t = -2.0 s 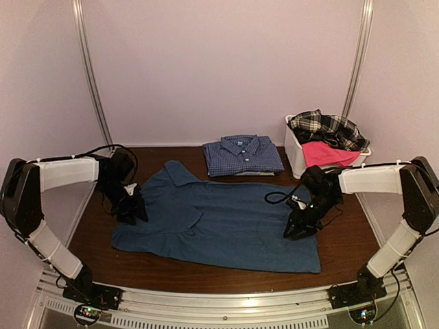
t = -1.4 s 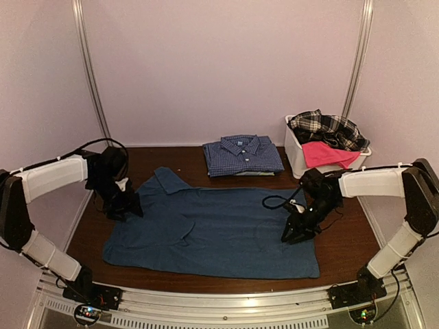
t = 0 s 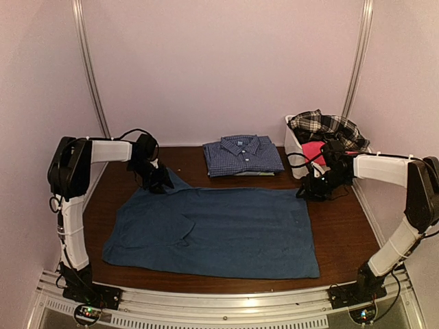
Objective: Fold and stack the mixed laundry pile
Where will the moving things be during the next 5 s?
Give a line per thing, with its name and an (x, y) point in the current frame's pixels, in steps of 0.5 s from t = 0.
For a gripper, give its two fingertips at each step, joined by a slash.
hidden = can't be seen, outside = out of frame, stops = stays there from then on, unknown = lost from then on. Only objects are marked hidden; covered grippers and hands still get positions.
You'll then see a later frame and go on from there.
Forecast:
robot's left gripper: (166, 192)/(174, 188) (173, 188)/(173, 188) (189, 159)/(194, 156) (153, 155)/(162, 149) (147, 165)/(156, 159) (141, 167)/(151, 162) (144, 168)/(151, 166) (153, 176)/(161, 177) (160, 174)/(160, 174) (157, 163)/(157, 163) (147, 168)/(147, 168)
robot's right gripper: (297, 196)/(304, 199) (297, 197)/(305, 200) (297, 200)/(304, 202) (300, 196)/(307, 197) (299, 190)/(307, 190) (297, 192)/(303, 190) (298, 190)/(299, 190) (298, 190)/(298, 190) (297, 190)/(298, 189) (300, 184)/(301, 184) (305, 179)/(306, 179)

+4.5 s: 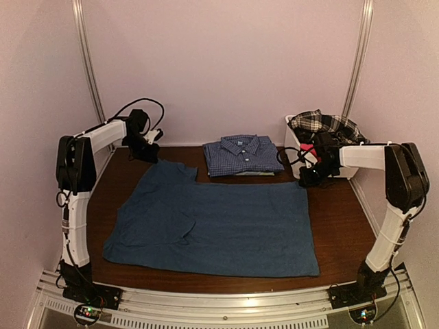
dark blue T-shirt: (211, 224) (212, 228) (212, 231) (209, 233) (210, 224) (213, 224) (213, 228) stops
robot's left gripper: (157, 163)/(157, 163) (147, 168)/(147, 168) (137, 187)/(137, 187) (138, 213)/(138, 213) (138, 197)/(138, 197) (129, 188)/(129, 188) (127, 211)/(127, 211) (130, 218)/(130, 218) (130, 215)/(130, 215) (134, 193)/(142, 193) (186, 202)/(193, 203)
robot's right gripper: (300, 184)/(301, 184) (305, 179)/(306, 179) (308, 202)/(309, 202) (301, 214)/(302, 214) (302, 202)/(302, 202) (307, 192)/(308, 192) (310, 200)/(311, 200) (310, 204)/(310, 204) (311, 209)/(311, 209) (305, 197)/(317, 197) (285, 204)/(293, 204)

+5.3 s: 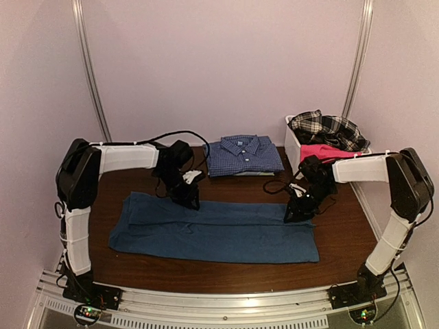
dark blue T-shirt: (213, 230) (213, 230) (213, 230) (213, 230) (214, 232) (214, 232) (214, 232) (228, 233) (238, 228) stops
robot's left gripper: (192, 208)/(199, 209) (183, 228)/(188, 231) (197, 208)/(202, 210) (207, 215)/(211, 217) (192, 224)/(196, 228) (133, 183)/(142, 181) (138, 200)/(145, 198) (142, 214)/(149, 212) (153, 195)/(160, 193) (158, 196)/(164, 193) (159, 200)/(165, 198)
robot's right gripper: (285, 221)/(292, 222) (289, 229)/(299, 229) (286, 220)/(294, 221) (279, 224)/(285, 225) (280, 228)/(287, 229) (266, 204)/(273, 205) (219, 204)/(226, 205) (242, 220)/(249, 221) (241, 200)/(248, 200) (208, 194)/(214, 196) (203, 200)/(208, 202)

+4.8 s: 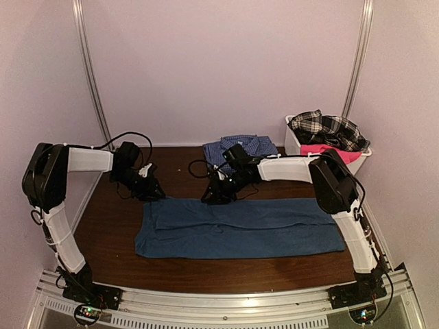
dark blue T-shirt: (238, 228) (238, 228) (238, 228) (238, 228) (238, 228) (238, 228) (238, 229) (238, 229) (238, 229) (234, 226) (214, 218)
robot's left gripper: (159, 199)/(165, 197) (160, 201)/(166, 199) (164, 203)/(167, 202) (164, 196)/(164, 196) (168, 214)/(168, 214) (162, 233)/(162, 233) (171, 223)/(172, 223) (177, 213)/(178, 213) (168, 201)/(175, 202) (171, 230)/(179, 230) (154, 186)/(161, 185)
robot's right gripper: (203, 200)/(209, 202) (204, 200)/(211, 203) (204, 200)/(209, 201) (208, 203)/(209, 203) (217, 211)/(217, 211) (211, 240)/(211, 240) (216, 230)/(216, 230) (218, 221)/(219, 221) (236, 210)/(246, 209) (274, 224)/(284, 224) (241, 238)/(250, 237)

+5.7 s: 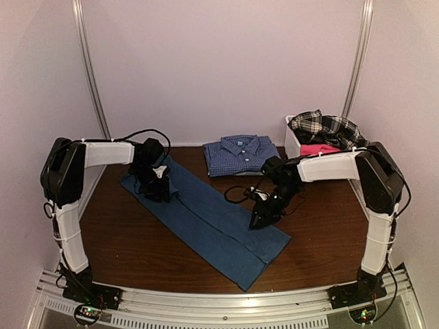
dark blue T-shirt: (205, 219) (188, 217) (180, 212) (180, 212) (179, 210) (175, 209) (175, 209) (175, 209) (175, 210) (176, 217) (173, 207)
robot's left gripper: (161, 202)/(169, 201) (157, 180)/(164, 180) (148, 170)/(157, 169) (157, 247)/(166, 246) (161, 251)/(169, 250) (147, 242)/(156, 240) (136, 274)/(145, 271) (148, 268)/(156, 264) (147, 271)/(153, 268) (154, 283)/(154, 283) (150, 264)/(151, 264)
robot's right gripper: (251, 229)/(256, 228) (213, 244)/(218, 244) (196, 222)/(203, 223) (227, 235)/(233, 236) (215, 254)/(220, 254) (210, 253)/(217, 253) (221, 253)/(229, 252) (218, 254)/(226, 253) (216, 260)/(222, 260) (226, 268)/(227, 268) (219, 249)/(219, 248)

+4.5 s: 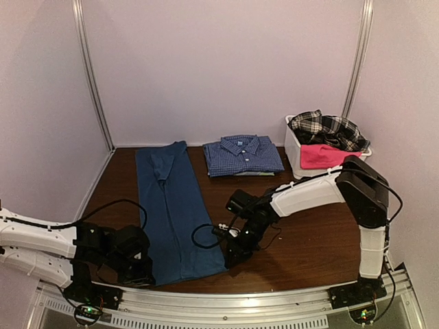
dark blue T-shirt: (176, 217) (173, 207) (172, 200) (171, 192) (170, 188) (170, 187) (169, 187) (169, 187) (169, 187) (179, 200) (185, 208)
robot's left gripper: (154, 283)/(154, 283) (150, 264)/(151, 264) (147, 219)/(148, 219) (140, 198)/(141, 198) (143, 184)/(143, 183) (138, 184)/(138, 184) (136, 183)/(144, 178) (134, 183)/(144, 179) (152, 216)/(160, 213) (153, 236)/(162, 235) (138, 251)/(147, 249)
robot's right gripper: (226, 268)/(227, 268) (219, 249)/(219, 248) (204, 204)/(204, 204) (190, 181)/(190, 181) (197, 167)/(197, 167) (190, 168)/(190, 168) (189, 161)/(194, 164) (202, 177)/(208, 180) (195, 213)/(200, 215) (212, 241)/(217, 243) (224, 232)/(230, 233)

